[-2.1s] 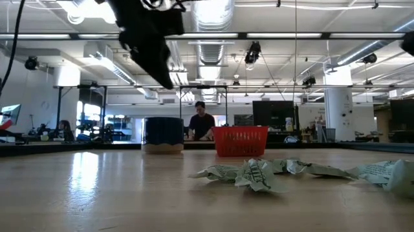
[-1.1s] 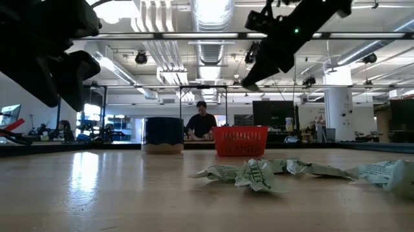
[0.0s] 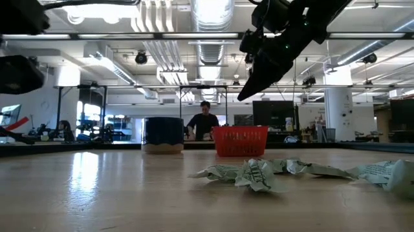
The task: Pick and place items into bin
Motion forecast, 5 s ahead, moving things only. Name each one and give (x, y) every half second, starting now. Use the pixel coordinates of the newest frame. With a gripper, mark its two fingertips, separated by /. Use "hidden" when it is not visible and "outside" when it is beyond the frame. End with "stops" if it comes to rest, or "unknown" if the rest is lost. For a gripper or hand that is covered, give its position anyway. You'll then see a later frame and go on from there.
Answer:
crumpled paper scrap: hidden hidden hidden hidden (135, 114) (205, 97) (229, 117) (237, 140) stops
robot's left gripper: outside outside outside outside (165, 105)/(165, 105) (217, 90)/(217, 90) (238, 95)/(238, 95) (245, 98)/(249, 101) (244, 93)/(249, 96) (243, 88)/(248, 90) (244, 88)/(249, 90)
robot's right gripper: (240, 97)/(239, 99) (240, 94)/(238, 96) (240, 92)/(238, 94) (240, 92)/(238, 94) (268, 104)/(264, 106) (304, 107)/(298, 110) (361, 103)/(354, 106) outside outside outside outside

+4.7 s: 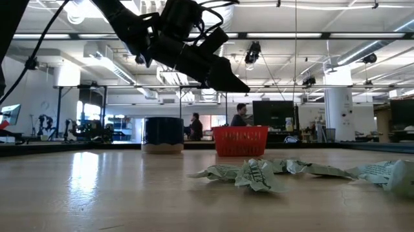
crumpled paper scrap: hidden hidden hidden (314, 103) (261, 102) (239, 123) (238, 137) stops
crumpled printed paper: (217, 173) (217, 173) (217, 173) (217, 173) (217, 173) (217, 173) (217, 173) (217, 173) (217, 173) (219, 172) (228, 155)
robot's left gripper: (243, 88)/(248, 91) (243, 90)/(248, 92) (213, 89)/(213, 90) (173, 85)/(162, 85) (138, 112)/(120, 112) (119, 120)/(96, 119) (158, 69)/(136, 62) (192, 92)/(172, 90) (225, 147)/(207, 157) (235, 178)/(221, 190) (232, 179)/(229, 181)
robot's right gripper: outside outside outside (307, 99)/(307, 98) (252, 98)/(253, 98) (235, 108)/(236, 107) (234, 110)/(235, 110) (256, 116)/(251, 116) (280, 96)/(272, 98) (296, 84)/(289, 86) (298, 85)/(293, 87)

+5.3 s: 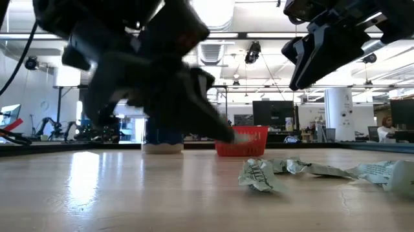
crumpled printed paper: (234, 133) (232, 90) (241, 114) (247, 127) stops
crumpled printed paper: (278, 166) (278, 166) (278, 166) (278, 166) (278, 166) (278, 166) (278, 165) (277, 164) (277, 162) (242, 72) (241, 115)
robot's left gripper: (232, 140)/(232, 140) (236, 93)/(236, 94) (236, 96)/(236, 97) (238, 94)/(239, 94) (231, 101)/(235, 101) (208, 95)/(205, 93) (194, 86)/(188, 82) (194, 86)/(188, 82) (194, 86)/(188, 82) (189, 94)/(182, 91) (189, 94)/(181, 92)
robot's right gripper: (299, 86)/(294, 87) (301, 89)/(296, 90) (302, 91)/(297, 92) (301, 90)/(296, 91) (304, 96)/(299, 98) (294, 143)/(287, 143) (292, 152)/(279, 152) (286, 170)/(276, 167) (279, 160)/(279, 160) (250, 75)/(250, 75) (240, 100)/(240, 100)

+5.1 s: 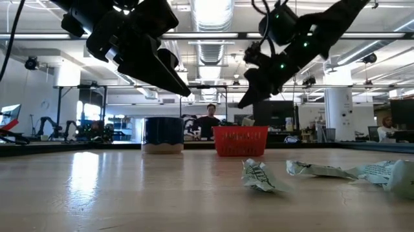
crumpled paper with bold print: (264, 177) (264, 177) (264, 177) (264, 177) (260, 175) (253, 172) (259, 156) (258, 129) (237, 109) (242, 122) (242, 122)
robot's left gripper: (188, 94)/(181, 92) (189, 94)/(182, 91) (201, 78)/(180, 70) (263, 104)/(235, 98) (276, 158)/(256, 163) (261, 176)/(239, 183) (252, 177)/(247, 178) (257, 108)/(257, 108) (230, 108)/(231, 108) (229, 110)/(232, 115) (207, 103)/(206, 104)
robot's right gripper: (239, 106)/(239, 106) (240, 119)/(241, 119) (247, 103)/(246, 104) (295, 98)/(289, 102) (310, 102)/(305, 105) (307, 101)/(303, 103) (307, 101)/(303, 102) (307, 102)/(304, 103) (307, 105)/(304, 107) (299, 104)/(296, 106) (305, 98)/(295, 105)

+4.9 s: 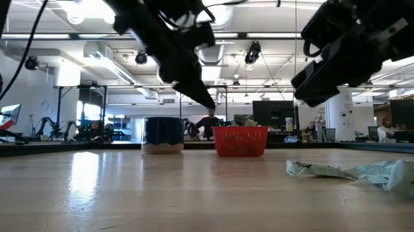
long crumpled paper: (320, 169) (320, 169) (316, 169) (295, 154) (261, 121) (242, 98) (240, 121) stops
robot's left gripper: (212, 106)/(212, 108) (182, 97)/(176, 96) (178, 96)/(172, 95) (178, 97)/(171, 96) (178, 97)/(171, 96) (176, 100)/(169, 99) (173, 106)/(166, 106) (173, 105)/(166, 106) (172, 106)/(166, 106) (175, 104)/(168, 104) (175, 103)/(169, 103)
robot's right gripper: (305, 87)/(297, 93) (306, 133)/(288, 141) (309, 173)/(291, 177) (302, 172)/(299, 172) (246, 113)/(246, 112) (234, 96)/(234, 96) (229, 119)/(229, 119) (228, 120)/(230, 119) (235, 78)/(233, 80) (303, 45)/(288, 57) (365, 122)/(340, 128)

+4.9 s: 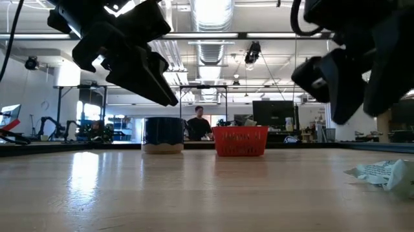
crumpled printed paper: (377, 173) (378, 175) (376, 175) (349, 159) (270, 121) (249, 120) (245, 122) stops
robot's right gripper: (362, 107)/(337, 114) (381, 154)/(355, 156) (379, 169)/(358, 169) (350, 173)/(349, 172) (258, 104)/(258, 104) (235, 109)/(235, 109) (234, 124)/(234, 124) (235, 116)/(237, 114) (263, 72)/(256, 80) (358, 73)/(329, 87) outside/(394, 153)

